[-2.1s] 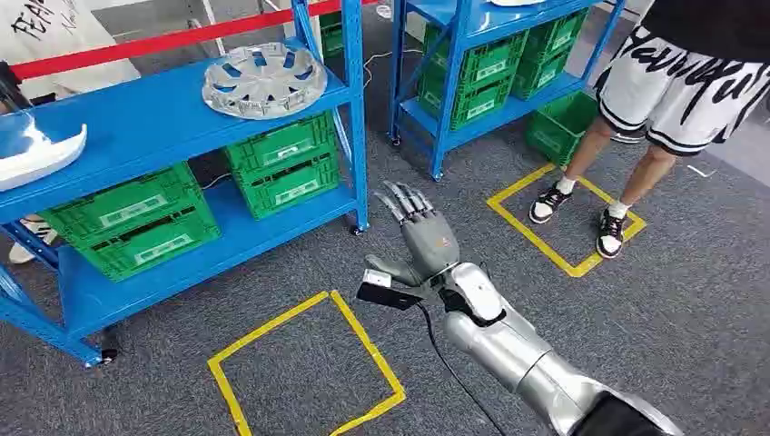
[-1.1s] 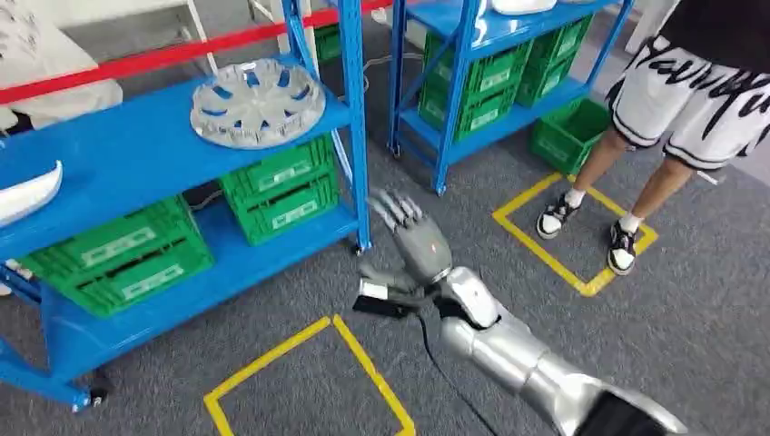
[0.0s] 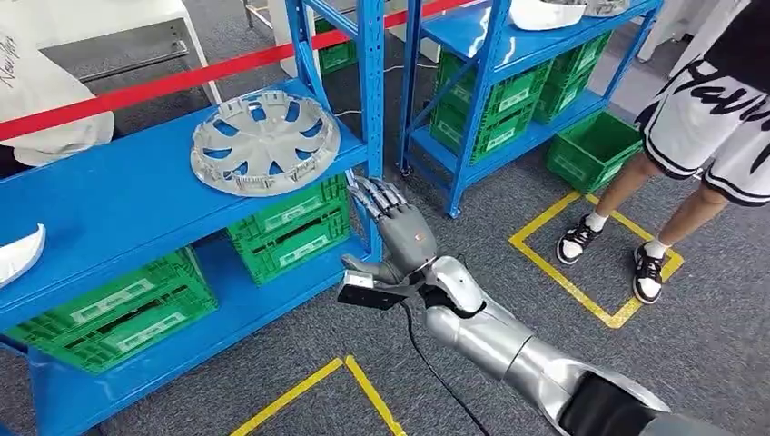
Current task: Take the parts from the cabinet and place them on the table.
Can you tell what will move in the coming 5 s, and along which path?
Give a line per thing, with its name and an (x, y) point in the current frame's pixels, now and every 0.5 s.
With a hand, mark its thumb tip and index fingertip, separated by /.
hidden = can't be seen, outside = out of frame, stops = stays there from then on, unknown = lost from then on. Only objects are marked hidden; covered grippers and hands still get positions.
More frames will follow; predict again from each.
gray plastic hubcap: (265, 143) (264, 163) (263, 183) (264, 200) (274, 207) (284, 214) (298, 215) (309, 217) (308, 227) (306, 236) (312, 237)
right robot hand: (343, 258)/(351, 189) (334, 266)/(339, 196) (326, 274)/(327, 202) (317, 282)/(316, 209) (311, 289)/(307, 217) (304, 296)/(298, 224) (305, 291)/(304, 220) (308, 285)/(310, 215) (306, 283)/(308, 214) (304, 276)/(307, 211) (308, 264)/(310, 205)

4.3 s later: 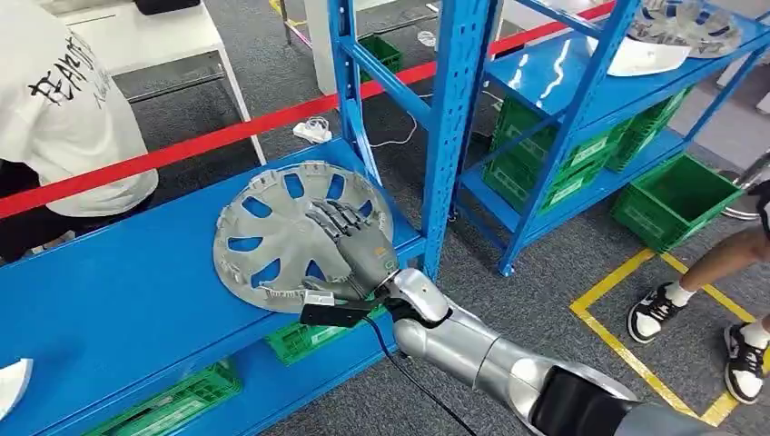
gray plastic hubcap: (303, 236) (310, 237) (316, 238) (322, 238) (322, 238) (322, 238) (322, 238) (324, 238) (325, 238) (312, 228) (255, 197)
right robot hand: (303, 281)/(306, 213) (306, 269)/(309, 208) (310, 257)/(312, 202) (313, 245)/(315, 196) (298, 237)/(291, 183) (288, 248)/(278, 195) (285, 288)/(285, 246) (300, 310)/(299, 269) (311, 310)/(312, 279) (306, 295)/(309, 269) (271, 277)/(276, 243)

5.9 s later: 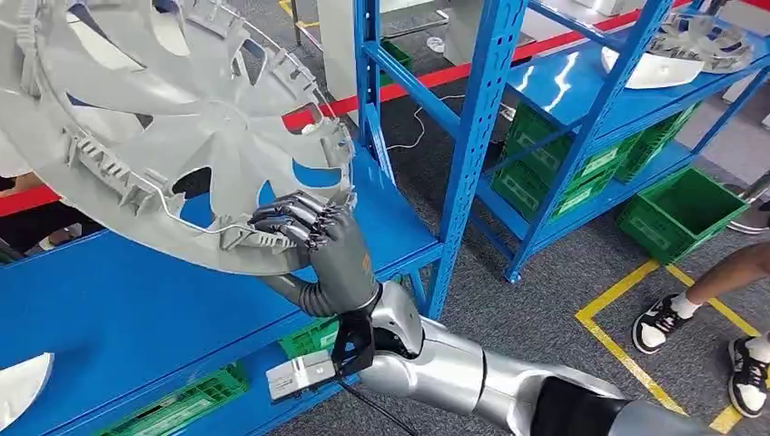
gray plastic hubcap: (166, 120) (147, 163) (123, 169) (128, 176) (134, 184) (150, 190) (174, 187) (189, 188) (205, 191) (215, 194) (215, 192)
right robot hand: (248, 267)/(250, 223) (226, 294)/(220, 248) (207, 310)/(197, 260) (210, 314)/(201, 265) (212, 318)/(206, 270) (227, 316)/(221, 269) (244, 307)/(240, 259) (253, 304)/(249, 258) (263, 306)/(261, 258) (272, 309)/(270, 263) (273, 306)/(271, 261)

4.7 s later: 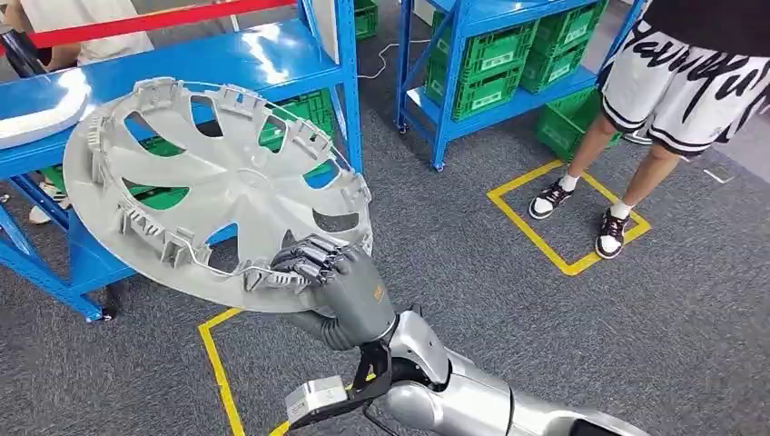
gray plastic hubcap: (218, 196) (213, 189) (211, 184) (207, 187) (201, 194) (206, 201) (196, 211) (168, 216) (158, 201) (163, 174) (171, 169)
right robot hand: (274, 310)/(272, 265) (273, 304)/(270, 259) (271, 301)/(267, 255) (267, 305)/(262, 261) (262, 312)/(257, 270) (265, 316)/(258, 275) (261, 328)/(252, 288) (242, 337)/(231, 297) (229, 330)/(219, 287) (234, 306)/(224, 262) (240, 297)/(233, 251)

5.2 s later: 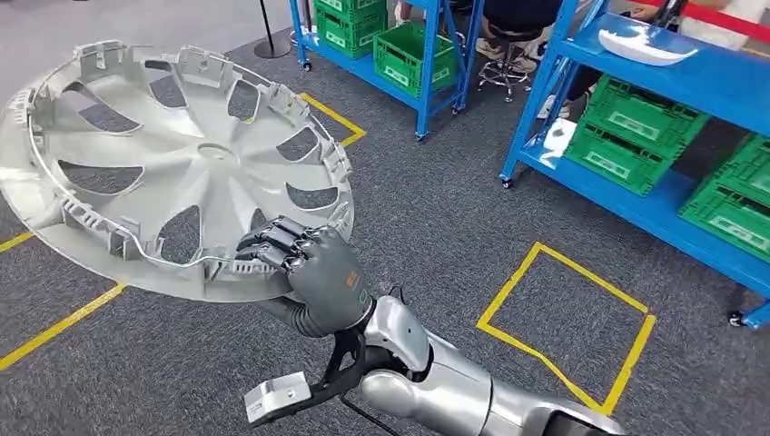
gray plastic hubcap: (174, 173) (192, 169) (219, 174) (218, 169) (221, 164) (230, 170) (235, 177) (238, 177) (239, 177) (243, 174) (242, 171)
right robot hand: (243, 297)/(237, 251) (253, 290)/(248, 247) (277, 294)/(272, 251) (278, 289)/(273, 247) (278, 284)/(274, 242) (283, 288)/(278, 246) (285, 293)/(279, 252) (286, 294)/(282, 252) (288, 293)/(283, 252) (292, 291)/(287, 250) (293, 289)/(288, 247)

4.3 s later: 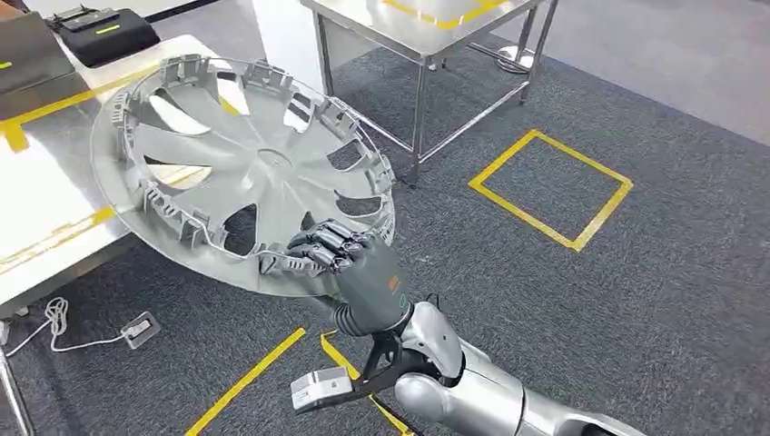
gray plastic hubcap: (243, 176) (242, 172) (241, 169) (241, 165) (248, 162) (249, 160) (247, 159) (245, 160) (244, 165) (273, 160) (308, 153)
right robot hand: (291, 291)/(286, 251) (292, 290)/(288, 248) (294, 288)/(289, 246) (295, 287)/(290, 243) (299, 284)/(294, 241) (299, 283)/(295, 240) (297, 282)/(293, 240) (296, 284)/(292, 241) (296, 288)/(291, 246) (302, 257)/(300, 221) (310, 218)/(312, 188)

